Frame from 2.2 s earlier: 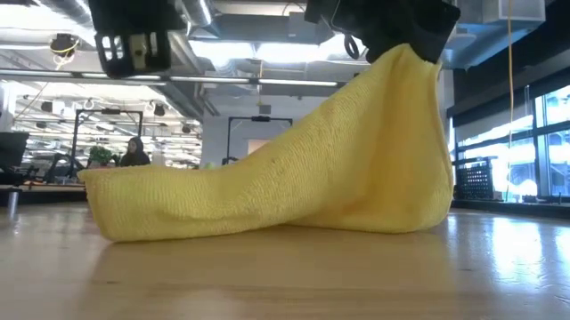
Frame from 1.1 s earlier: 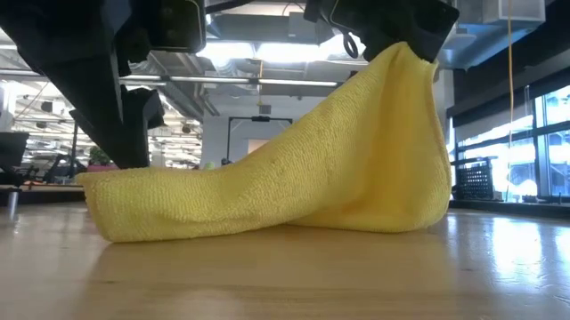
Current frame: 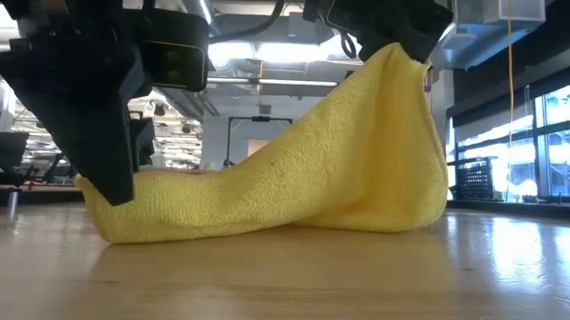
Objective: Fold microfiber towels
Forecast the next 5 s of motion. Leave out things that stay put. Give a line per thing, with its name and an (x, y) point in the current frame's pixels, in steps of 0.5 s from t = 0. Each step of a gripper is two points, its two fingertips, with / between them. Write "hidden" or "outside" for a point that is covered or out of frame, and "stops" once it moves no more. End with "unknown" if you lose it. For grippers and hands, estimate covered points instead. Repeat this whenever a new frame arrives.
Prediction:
yellow microfiber towel: (303, 167) (288, 113) (299, 132) (316, 169) (334, 206) (328, 213) (321, 213) (307, 213) (302, 215) (304, 217) (305, 220)
robot's left gripper: (133, 218)/(124, 201) (106, 55)/(106, 55) (121, 30)/(121, 30) (189, 107)/(189, 107) (192, 172)/(192, 172) (206, 176)/(206, 176) (200, 178)/(200, 178) (202, 177)/(202, 177) (193, 177)/(193, 178) (166, 163)/(165, 166) (151, 127)/(156, 127)
robot's right gripper: (418, 60)/(417, 61) (464, 13)/(463, 14) (472, 3)/(471, 5) (434, 123)/(433, 125) (408, 149)/(405, 151) (440, 192)/(437, 194) (422, 198)/(420, 198) (401, 200)/(399, 201) (385, 199)/(383, 200) (407, 196)/(400, 196) (366, 119)/(365, 125)

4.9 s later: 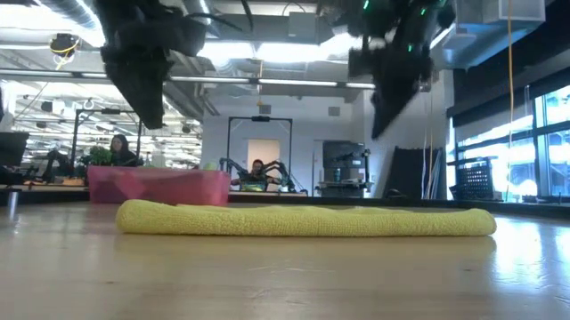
yellow microfiber towel: (305, 220) (305, 220) (305, 220) (305, 220) (305, 220) (300, 218) (291, 214) (282, 211) (273, 194) (275, 199) (272, 185)
robot's left gripper: (155, 130)/(158, 130) (180, 101)/(190, 93) (214, 36)/(221, 23) (148, 19)/(138, 6) (126, 84)/(114, 81) (104, 38)/(97, 27) (105, 35)/(99, 24) (112, 44)/(109, 35) (125, 33)/(117, 21) (70, 41)/(29, 27) (114, 154)/(79, 152)
robot's right gripper: (377, 138)/(374, 143) (371, 64)/(361, 86) (334, 7)/(328, 39) (248, 58)/(260, 86) (127, 120)/(161, 140) (125, 211)/(161, 210) (122, 248)/(151, 246) (144, 237)/(145, 237) (202, 123)/(203, 124) (233, 149)/(233, 150) (229, 124)/(231, 125)

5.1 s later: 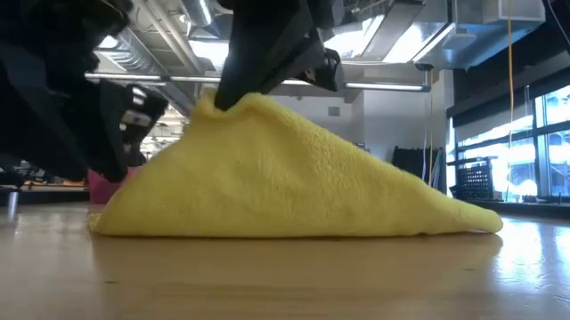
yellow microfiber towel: (272, 181) (272, 175) (272, 170) (283, 174) (326, 176) (371, 172) (416, 167) (424, 171) (429, 189) (439, 205) (456, 213)
robot's left gripper: (119, 171)/(86, 170) (149, 186)/(127, 181) (137, 183)/(112, 176) (155, 206)/(143, 205) (227, 136)/(227, 136) (295, 131)/(294, 131) (370, 131)/(370, 131) (352, 146)/(352, 146) (359, 144)/(359, 144) (343, 181)/(343, 181) (332, 187)/(332, 187)
robot's right gripper: (227, 114)/(228, 115) (228, 102)/(229, 102) (238, 90)/(239, 91) (263, 90)/(265, 92) (347, 119)/(348, 120) (435, 119)/(435, 118) (456, 101)/(456, 101) (447, 93)/(447, 93) (477, 151)/(477, 150) (475, 178)/(475, 178) (476, 189)/(476, 188)

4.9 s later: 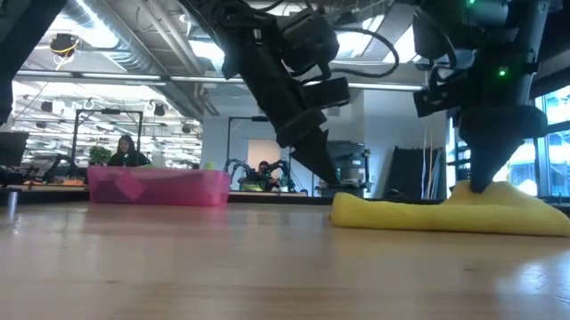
yellow microfiber towel: (454, 213) (460, 212) (460, 215) (460, 215) (460, 215) (447, 213) (430, 211) (413, 209) (401, 201) (389, 192) (378, 182)
robot's left gripper: (337, 183)/(337, 183) (302, 168)/(302, 168) (276, 97)/(276, 97) (229, 24)/(229, 23) (215, 9)/(215, 9) (225, 21)/(226, 21) (241, 27)/(241, 27) (310, 27)/(311, 25) (338, 130)/(334, 134) (364, 167)/(361, 176) (379, 145)/(381, 154)
robot's right gripper: (477, 192)/(476, 191) (456, 157)/(459, 155) (467, 148)/(484, 153) (497, 166)/(538, 186) (538, 214)/outside (504, 222)/(543, 251) (497, 226)/(519, 244) (479, 222)/(480, 222) (438, 182)/(439, 183) (432, 171)/(432, 172) (409, 145)/(410, 146)

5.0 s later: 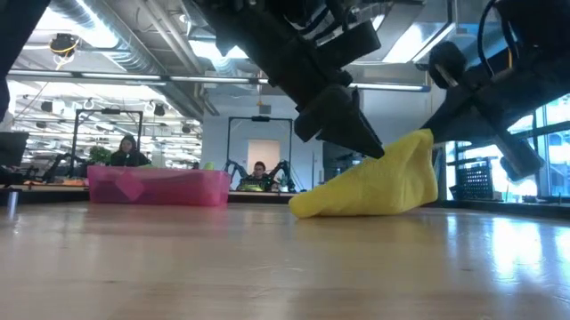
yellow microfiber towel: (378, 182) (376, 179) (375, 176) (372, 168) (369, 157) (301, 150) (217, 125) (183, 139) (170, 158) (175, 163) (175, 163)
robot's left gripper: (379, 145)/(381, 154) (376, 160)/(380, 167) (363, 165)/(371, 172) (366, 169)/(376, 173) (370, 150)/(371, 150) (287, 130)/(287, 131) (208, 95)/(208, 95) (179, 116)/(179, 116) (176, 146)/(176, 146) (169, 159)/(169, 159) (163, 135)/(166, 134)
robot's right gripper: (409, 145)/(410, 146) (397, 133)/(397, 134) (392, 125)/(393, 127) (386, 121)/(386, 123) (376, 93)/(379, 100) (378, 52)/(382, 74) (376, 55)/(378, 76) (378, 73)/(380, 91) (380, 82)/(382, 99) (378, 81)/(381, 98) (357, 47)/(359, 66)

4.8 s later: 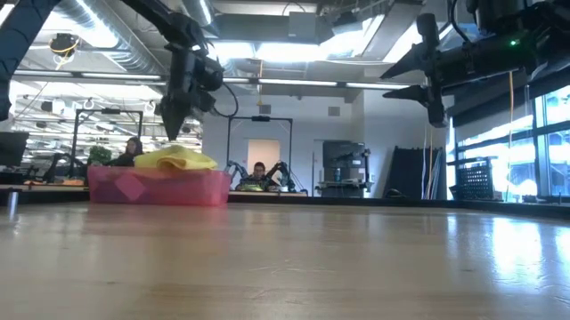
pink plastic bin: (159, 186) (159, 186) (159, 186) (159, 186) (159, 186) (159, 186) (160, 186) (168, 186) (179, 186) stops
robot's left gripper: (174, 141)/(175, 141) (168, 122)/(171, 120) (173, 109)/(178, 107) (156, 128)/(164, 127) (153, 139)/(160, 138) (151, 140)/(159, 139) (141, 142)/(151, 141) (145, 149)/(154, 149) (141, 162)/(149, 163) (129, 162)/(136, 164) (158, 130)/(166, 130)
robot's right gripper: (378, 80)/(380, 97) (303, 38)/(308, 56) (226, 49)/(230, 62) (208, 86)/(214, 96) (190, 113)/(199, 123) (187, 131)/(192, 134) (184, 166)/(185, 166) (220, 185)/(221, 185) (215, 171)/(216, 171) (206, 140)/(207, 140) (195, 143)/(196, 144)

